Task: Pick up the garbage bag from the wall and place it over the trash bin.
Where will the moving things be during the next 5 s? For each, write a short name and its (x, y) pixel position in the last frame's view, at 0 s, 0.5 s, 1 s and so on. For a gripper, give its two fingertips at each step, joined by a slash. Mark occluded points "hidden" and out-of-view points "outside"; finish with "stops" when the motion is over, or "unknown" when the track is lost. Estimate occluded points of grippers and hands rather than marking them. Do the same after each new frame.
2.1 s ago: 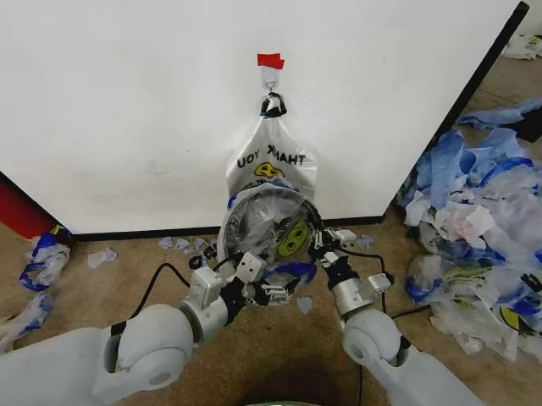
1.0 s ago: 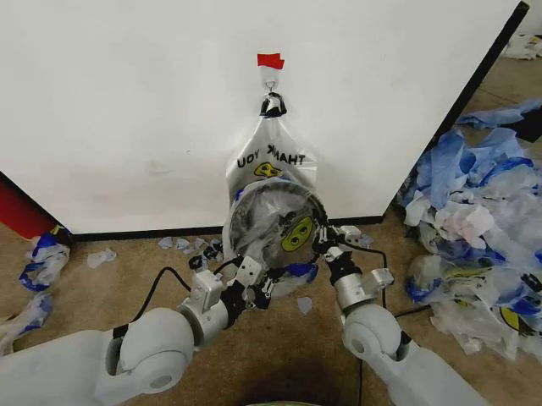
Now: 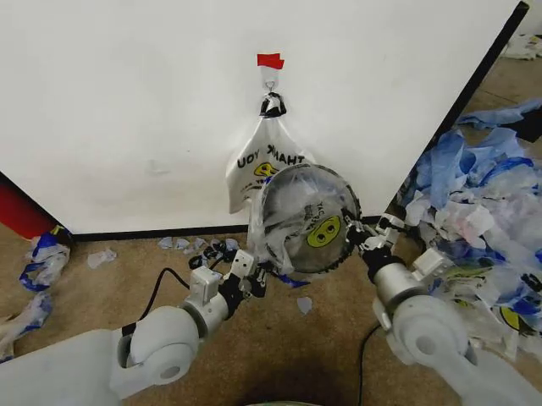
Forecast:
translucent garbage bag with blue trim: (303, 222) (308, 218) (309, 215) (310, 214) (310, 216) (312, 221) (319, 218) (320, 239) (315, 240) (309, 240) (304, 240)
black round trash bin: (308, 221) (311, 218) (310, 215) (311, 215) (311, 218) (312, 221) (319, 218) (320, 239) (315, 240) (311, 241) (306, 242)
robot's left gripper: (276, 260)/(277, 260) (277, 262)/(277, 262) (273, 254)/(278, 256) (264, 248)/(284, 256) (251, 246)/(280, 256) (262, 274)/(294, 290) (216, 265)/(250, 277) (233, 248)/(268, 254) (255, 243)/(274, 244) (290, 241)/(290, 241) (314, 238)/(314, 238)
robot's right gripper: (345, 209)/(345, 209) (351, 205)/(351, 205) (352, 206)/(352, 206) (354, 207)/(354, 207) (354, 210)/(354, 209) (352, 210)/(351, 210) (362, 201)/(362, 201) (365, 219)/(364, 219) (368, 224)/(368, 224) (349, 224)/(349, 224) (345, 221)/(345, 221)

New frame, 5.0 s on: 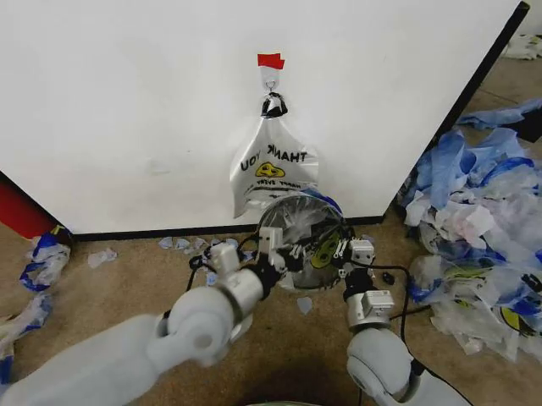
translucent garbage bag with blue trim: (304, 240) (317, 232) (316, 235) (312, 239) (304, 247) (301, 251) (304, 250) (305, 251) (306, 254) (306, 257) (313, 252)
black round trash bin: (306, 242) (318, 234) (317, 237) (313, 240) (305, 247) (303, 249) (306, 249) (307, 250) (307, 253) (307, 256) (315, 250)
robot's left gripper: (314, 238)/(314, 238) (310, 230)/(311, 230) (322, 218)/(322, 218) (327, 222)/(327, 222) (321, 216)/(321, 216) (322, 215)/(322, 215) (325, 238)/(325, 238) (313, 209)/(313, 209) (319, 235)/(319, 235) (322, 232)/(323, 232) (311, 236)/(312, 236)
robot's right gripper: (345, 221)/(345, 221) (360, 212)/(360, 212) (360, 215)/(360, 215) (355, 218)/(355, 218) (348, 225)/(347, 225) (344, 228)/(344, 228) (348, 225)/(347, 225) (344, 230)/(344, 230) (346, 230)/(346, 230) (347, 235)/(347, 235) (356, 237)/(356, 237)

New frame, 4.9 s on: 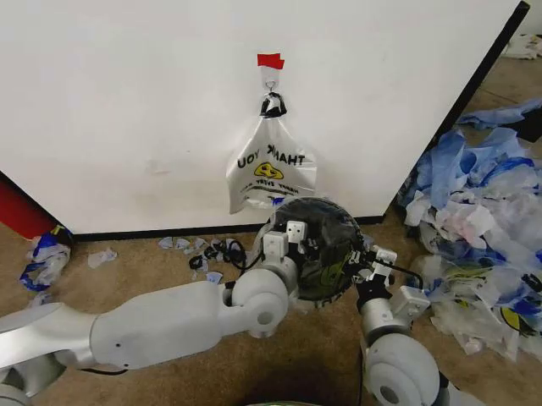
translucent garbage bag with blue trim: (310, 253) (323, 247) (285, 273) (275, 280) (268, 285) stops
black round trash bin: (313, 251) (323, 246) (292, 267) (282, 273) (273, 277) stops
robot's left gripper: (315, 235)/(315, 235) (301, 222)/(301, 222) (247, 184)/(247, 184) (235, 196)/(235, 196) (244, 208)/(244, 208) (248, 213)/(248, 213) (243, 215)/(243, 215) (244, 228)/(244, 228) (270, 258)/(271, 258) (266, 256)/(266, 256) (222, 172)/(223, 172)
robot's right gripper: (353, 237)/(353, 237) (359, 243)/(359, 243) (334, 260)/(334, 260) (314, 275)/(314, 275) (312, 276)/(312, 276) (328, 276)/(312, 272) (337, 281)/(307, 274) (338, 281)/(309, 275) (328, 273)/(304, 269) (322, 255)/(309, 253) (401, 186)/(372, 194)

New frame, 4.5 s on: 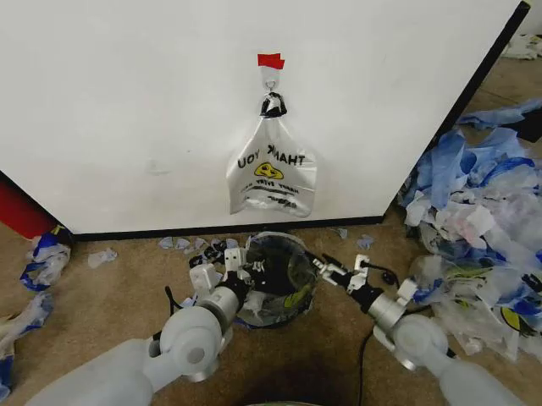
robot's left gripper: (266, 256)/(266, 256) (222, 172)/(223, 172) (192, 183)/(212, 181) (181, 210)/(217, 204) stops
robot's right gripper: (322, 255)/(309, 253) (401, 186)/(372, 194) (475, 227)/(429, 225) (456, 238)/(411, 237) stops

